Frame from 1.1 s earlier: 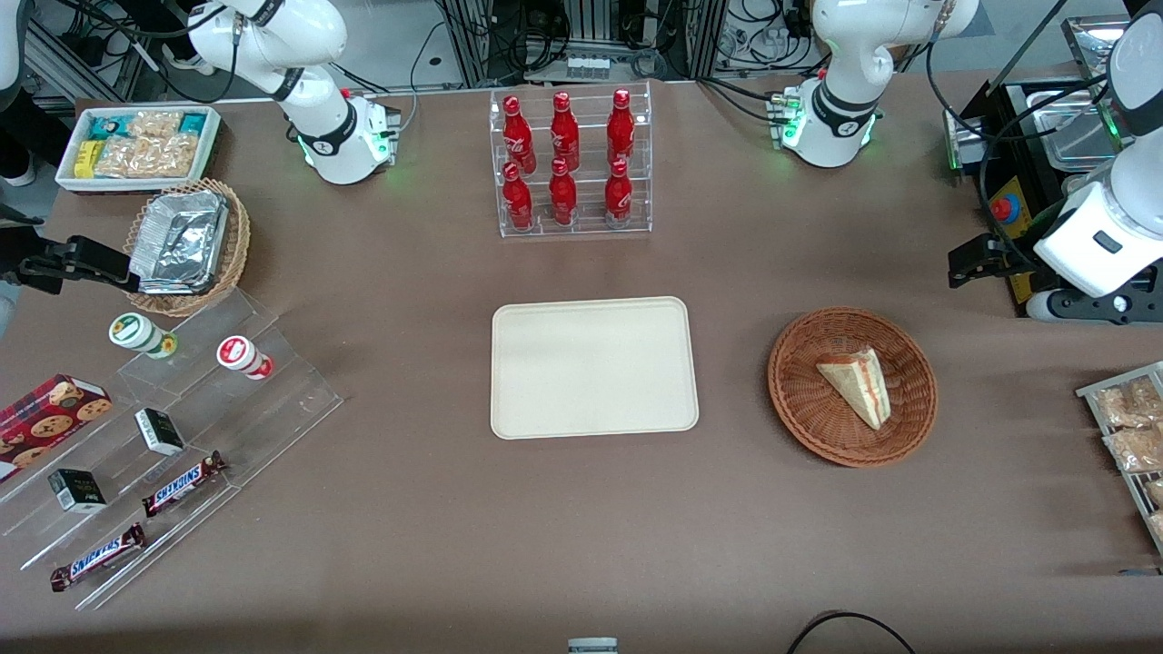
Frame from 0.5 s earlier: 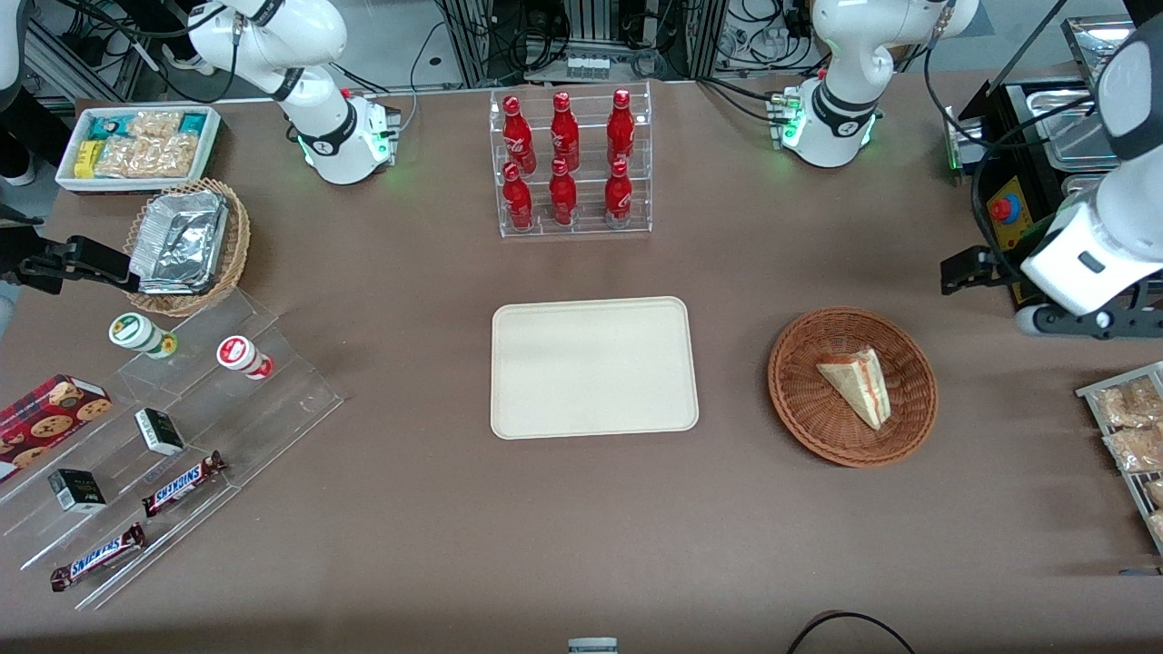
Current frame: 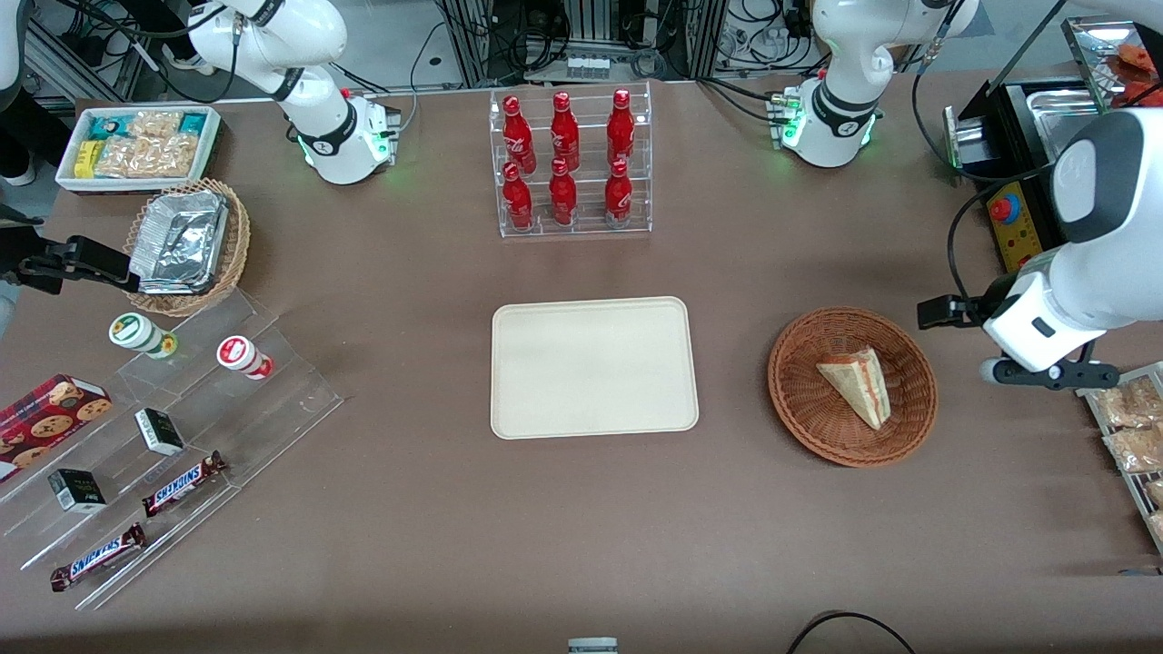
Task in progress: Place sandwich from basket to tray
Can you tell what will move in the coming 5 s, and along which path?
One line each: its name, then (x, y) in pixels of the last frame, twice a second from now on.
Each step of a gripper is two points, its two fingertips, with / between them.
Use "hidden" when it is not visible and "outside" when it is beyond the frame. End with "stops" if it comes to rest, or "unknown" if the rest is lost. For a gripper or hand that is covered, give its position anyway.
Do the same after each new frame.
triangular sandwich: (858, 385) (858, 385) (858, 385) (858, 385) (858, 385) (858, 385) (858, 385) (858, 385) (847, 383) (773, 376) (693, 371)
gripper: (924, 322)/(990, 324) (904, 346)/(965, 344) (887, 359)/(942, 347) (883, 368)/(924, 340) (869, 374)/(908, 344) (850, 381)/(887, 352) (841, 381)/(878, 352) (842, 376)/(865, 357) (854, 369)/(863, 363) (773, 353)/(782, 350) (674, 344)/(682, 342)

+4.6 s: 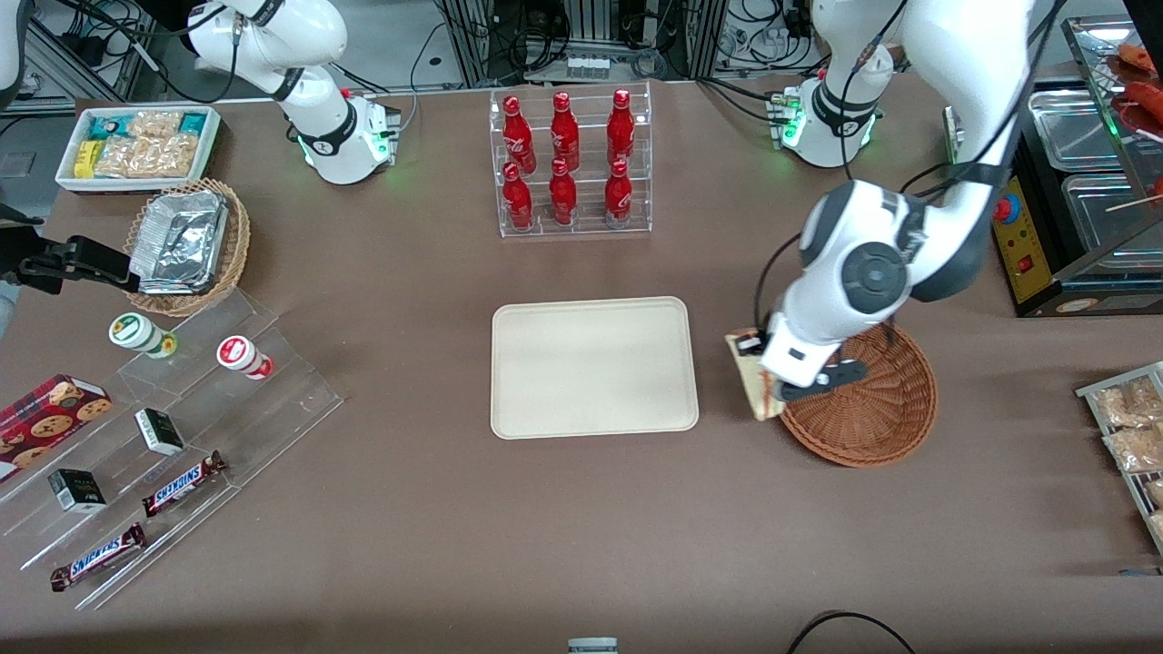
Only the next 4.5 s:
triangular sandwich: (758, 374) (677, 370) (612, 367) (594, 368) stops
gripper: (754, 350)/(762, 347) (654, 344)/(662, 342) (598, 339)/(606, 337) (580, 342)/(588, 340) (587, 344)/(594, 341) (589, 350)/(597, 348) (575, 355)/(604, 346) (588, 351)/(640, 335) (686, 362)/(745, 349) (792, 345)/(857, 342)

